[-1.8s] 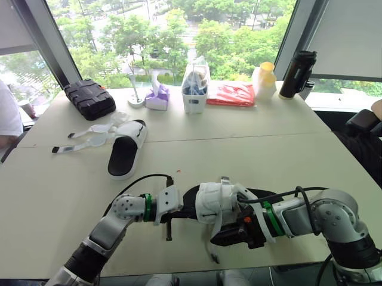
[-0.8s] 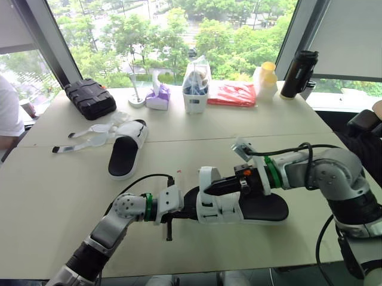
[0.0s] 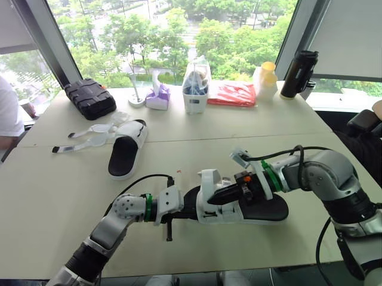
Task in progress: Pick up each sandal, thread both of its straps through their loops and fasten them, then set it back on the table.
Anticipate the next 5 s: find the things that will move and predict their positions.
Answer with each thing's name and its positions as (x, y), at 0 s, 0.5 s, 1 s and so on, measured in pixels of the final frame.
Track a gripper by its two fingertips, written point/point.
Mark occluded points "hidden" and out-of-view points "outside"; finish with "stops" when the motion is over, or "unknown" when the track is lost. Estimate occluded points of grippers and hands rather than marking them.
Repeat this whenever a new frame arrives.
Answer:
right gripper: (208, 200)/(207, 202) (209, 195)/(208, 198) (207, 194)/(205, 197) (207, 196)/(206, 199) (207, 198)/(206, 200) (207, 200)/(205, 202) (207, 204)/(206, 207) (205, 198)/(204, 200) (209, 192)/(206, 209) (201, 195)/(197, 203) (199, 197)/(196, 202)

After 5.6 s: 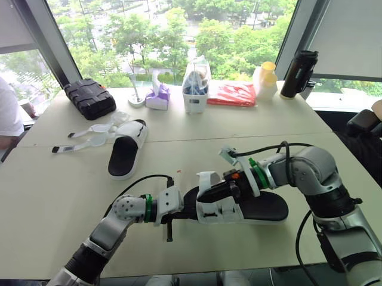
white and black sandal: (233, 204) (233, 204) (234, 205) (234, 206) (234, 207) (234, 207) (234, 207) (232, 205) (230, 202) (226, 198) (223, 196)
right gripper: (199, 198)/(197, 201) (201, 191)/(199, 194) (203, 195)/(203, 198) (204, 204)/(203, 207) (211, 207)/(212, 219) (227, 201)/(235, 235) (228, 233)/(230, 265) (216, 224)/(214, 253) (216, 223)/(214, 253) (216, 215)/(213, 243) (220, 207)/(214, 232)

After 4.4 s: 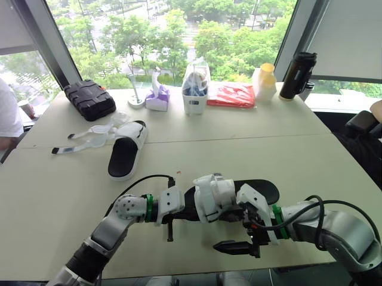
right gripper: (215, 218)/(213, 247) (219, 206)/(214, 232) (221, 209)/(215, 233) (222, 211)/(214, 234) (217, 211)/(209, 234) (216, 216)/(209, 239) (213, 218)/(206, 237) (211, 225)/(209, 228) (222, 239)/(221, 242) (226, 239)/(225, 242) (208, 194)/(206, 199)

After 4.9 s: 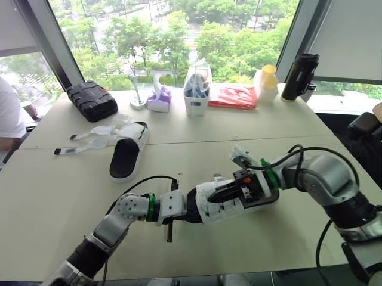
white and black sandal: (128, 151) (128, 152) (128, 152) (128, 152) (127, 152) (126, 152) (124, 154) (123, 155) (122, 155) (118, 151) (118, 150)
left gripper: (205, 216)/(204, 218) (205, 216)/(204, 219) (205, 216)/(204, 219) (205, 216)/(204, 219) (204, 216)/(203, 219) (203, 217)/(202, 219) (202, 218)/(201, 220) (202, 218)/(201, 221) (198, 217)/(196, 219) (177, 208)/(174, 210) (165, 197)/(163, 199)
right gripper: (208, 198)/(207, 200) (207, 180)/(203, 193) (204, 171)/(198, 185) (198, 176)/(197, 182) (194, 175)/(194, 179) (189, 172)/(191, 175) (191, 174)/(192, 177) (199, 163)/(198, 172) (213, 142)/(211, 162) (230, 162)/(234, 184) (202, 174)/(213, 193)

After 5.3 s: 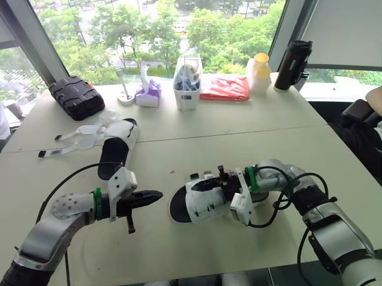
white and black sandal: (218, 197) (224, 163) (245, 145) (251, 142) (253, 142) stops
white and black sandal: (118, 150) (118, 150) (112, 151) (113, 151) (115, 150) (119, 148) (119, 148) (119, 148) (123, 147) (149, 163) (167, 185)
left gripper: (163, 194)/(161, 196) (163, 193)/(161, 195) (165, 188)/(163, 190) (167, 188)/(164, 190) (152, 176)/(151, 181) (113, 144)/(116, 156) (96, 123)/(101, 137) (110, 121)/(115, 133) (123, 122)/(126, 130) (159, 144)/(158, 150) (184, 172)/(181, 177)
right gripper: (191, 188)/(196, 194) (201, 145)/(204, 151) (232, 122)/(233, 128) (243, 115)/(241, 125) (238, 123)/(234, 139) (216, 148)/(212, 170) (201, 161)/(197, 186) (201, 158)/(194, 181) (204, 156)/(196, 179) (221, 147)/(212, 170) (233, 142)/(223, 163)

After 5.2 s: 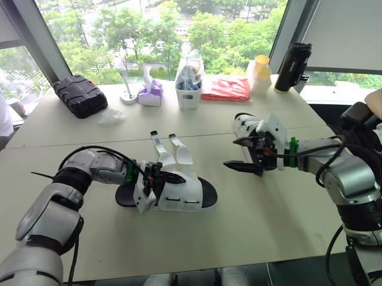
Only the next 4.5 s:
left gripper: (186, 181)/(183, 186) (182, 180)/(177, 194) (161, 170)/(160, 191) (134, 157)/(141, 187) (142, 171)/(150, 182) (154, 161)/(153, 166) (163, 147)/(158, 159) (168, 142)/(164, 152) (172, 140)/(170, 145) (174, 139)/(173, 141)
right gripper: (233, 141)/(223, 163) (229, 145)/(220, 167) (224, 157)/(218, 175) (219, 170)/(216, 183) (204, 185)/(202, 189) (188, 195)/(189, 198) stops

